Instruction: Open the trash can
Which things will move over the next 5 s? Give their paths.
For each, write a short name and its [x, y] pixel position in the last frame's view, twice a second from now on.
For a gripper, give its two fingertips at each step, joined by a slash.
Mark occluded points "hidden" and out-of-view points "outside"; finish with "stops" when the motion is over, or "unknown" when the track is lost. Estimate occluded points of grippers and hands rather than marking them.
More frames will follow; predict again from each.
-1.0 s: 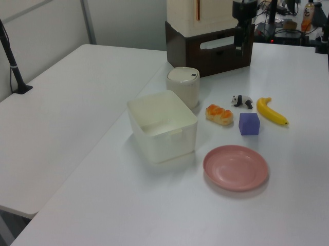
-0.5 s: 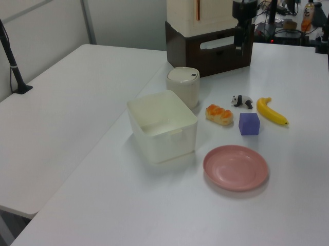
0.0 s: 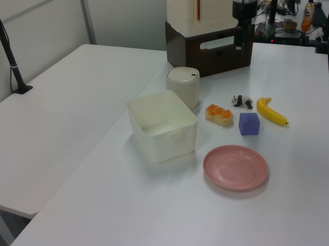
gripper: [244, 44]/[239, 55] [242, 52]/[241, 55] [241, 54]/[241, 54] [217, 59]/[217, 59] [195, 68]/[195, 68] [187, 73]/[187, 73] [186, 71]/[186, 72] [201, 59]/[201, 59] [223, 52]/[222, 53] [233, 53]/[232, 55] [239, 46]/[235, 57]

